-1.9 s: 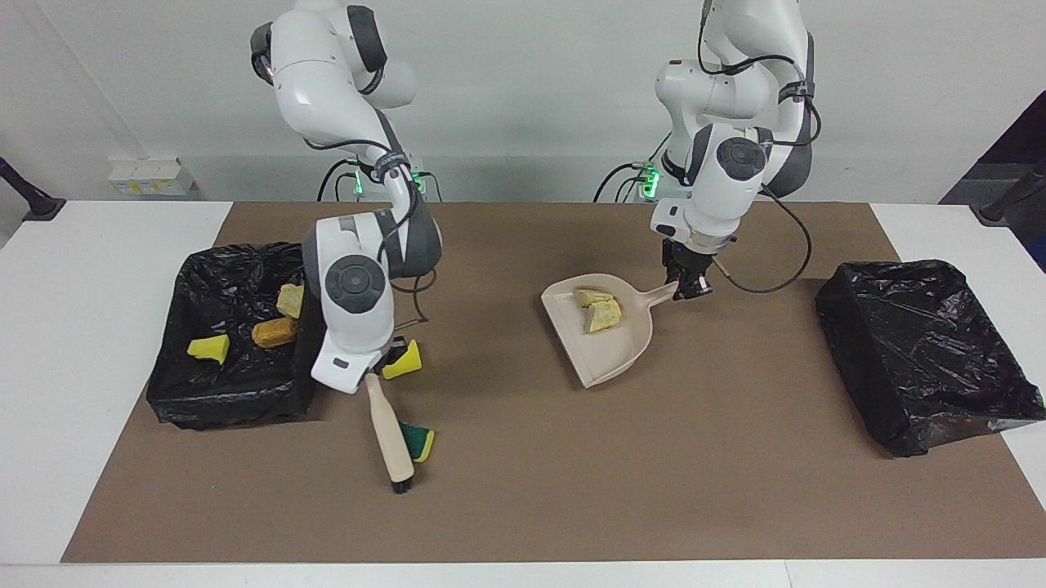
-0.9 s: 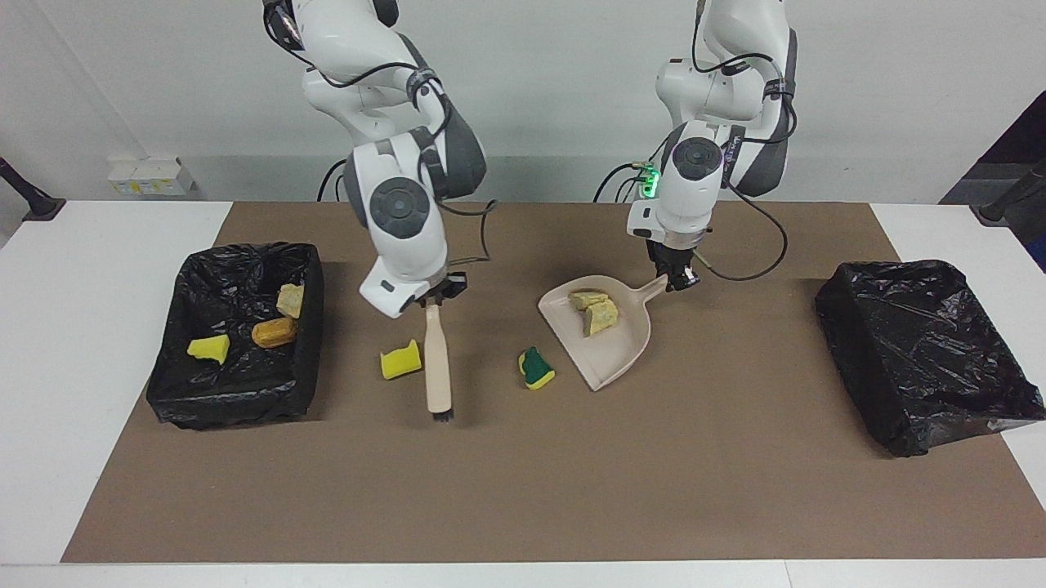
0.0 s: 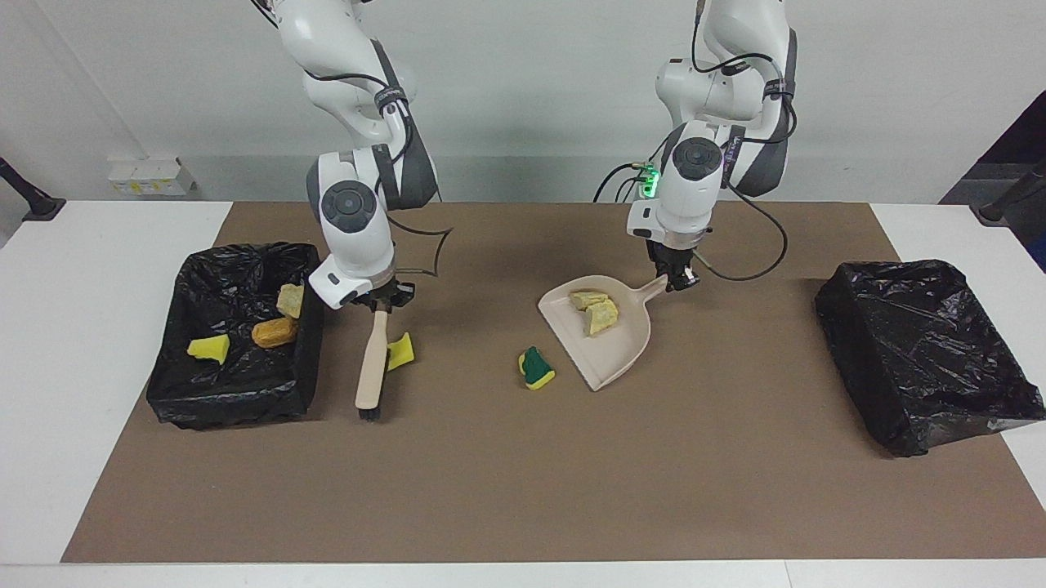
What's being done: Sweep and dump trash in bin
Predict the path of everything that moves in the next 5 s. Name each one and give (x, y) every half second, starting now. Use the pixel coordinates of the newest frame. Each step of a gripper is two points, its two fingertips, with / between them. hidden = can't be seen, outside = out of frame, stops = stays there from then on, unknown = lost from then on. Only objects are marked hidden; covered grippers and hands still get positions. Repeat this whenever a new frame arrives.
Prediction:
beige hand brush: (373, 358) (384, 343) (367, 343) (354, 334) (441, 332) (528, 329) (566, 301) (517, 279) (527, 245) (545, 223) (553, 222)
beige dustpan: (600, 328) (600, 328) (600, 328) (600, 328) (600, 328) (598, 325) (597, 324) (599, 325) (615, 325) (644, 322) (765, 316)
yellow sponge piece: (395, 353) (395, 351) (392, 351) (391, 351) (469, 343) (560, 337) (597, 328) (582, 332) (594, 332) (621, 329) (742, 323)
green and yellow sponge: (536, 367) (536, 367) (536, 367) (536, 367) (544, 366) (581, 359) (604, 349) (595, 358) (609, 358) (637, 357) (761, 353)
flat tan scrap: (590, 299) (590, 299) (590, 299) (590, 299) (590, 298) (590, 296) (590, 296) (589, 298) (604, 298) (631, 293) (746, 287)
chunky tan scrap: (600, 317) (600, 317) (600, 317) (600, 317) (600, 316) (600, 312) (608, 309) (610, 317) (626, 319) (654, 315) (773, 310)
robot's left gripper: (661, 280)/(670, 290) (661, 280)/(670, 290) (661, 280)/(670, 290) (661, 280)/(670, 290) (661, 280)/(670, 290) (664, 282)/(671, 292) (663, 287)/(670, 297) (667, 297)/(673, 308) (689, 301)/(694, 313) (759, 293)/(765, 306) (870, 296)/(878, 310)
robot's right gripper: (376, 309)/(389, 310) (391, 290)/(404, 292) (372, 291)/(385, 292) (353, 286)/(366, 287) (434, 289)/(446, 287) (514, 289)/(525, 286) (545, 260)/(556, 257) (493, 237)/(505, 235) (523, 199)/(535, 198) (548, 190)/(558, 190) (546, 201)/(557, 201)

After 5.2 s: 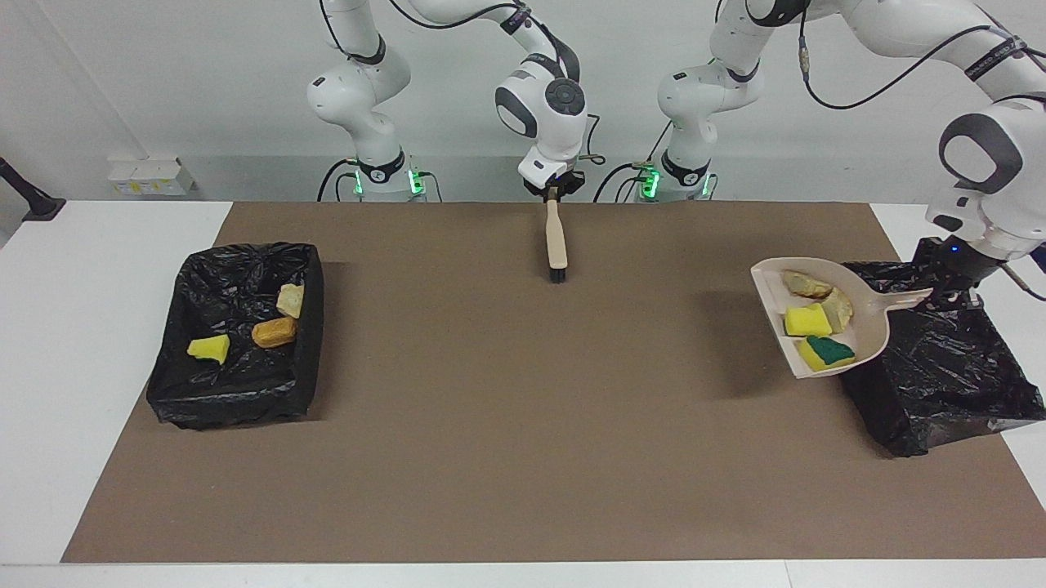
beige dustpan: (829, 314) (897, 309) (972, 315) (998, 316) (1008, 296) (929, 310) (823, 342) (732, 379) (639, 391) (575, 383) (569, 381)
yellow sponge piece: (806, 320) (873, 315) (933, 327) (926, 346) stops
green and yellow sponge: (825, 351) (894, 346) (967, 354) (974, 365) (963, 367) stops
flat tan scrap: (806, 284) (872, 280) (928, 291) (913, 311) stops
chunky tan scrap: (835, 309) (904, 303) (966, 306) (951, 322) (943, 330) stops
robot's left gripper: (913, 293)/(921, 307) (1044, 276)/outside outside outside outside (1020, 240)/(1036, 254) (884, 266)/(900, 277) (758, 294)/(775, 301) (630, 319)/(646, 321) (568, 310)/(583, 312) (584, 305)/(629, 306)
robot's right gripper: (546, 201)/(557, 201) (542, 213)/(577, 212) (460, 268)/(504, 273) (313, 287)/(367, 294) (228, 227)/(289, 234) (249, 157)/(309, 163) (259, 169)/(320, 174) stops

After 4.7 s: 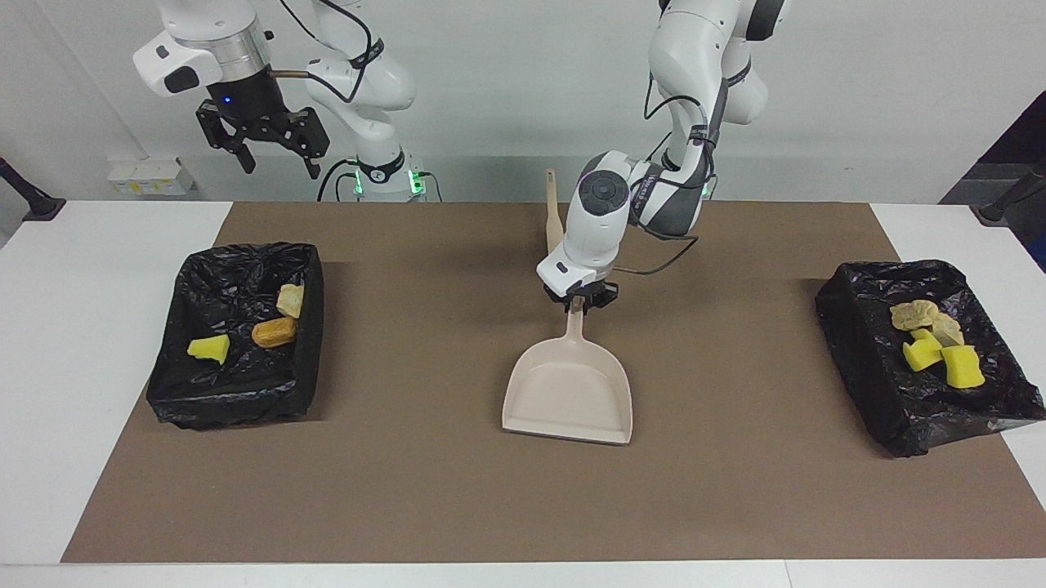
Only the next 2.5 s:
robot's left gripper: (563, 309)/(592, 311) (641, 308)/(688, 306) (761, 282)/(812, 285) (800, 237)/(857, 238) (797, 228)/(854, 230) (805, 211)/(863, 215)

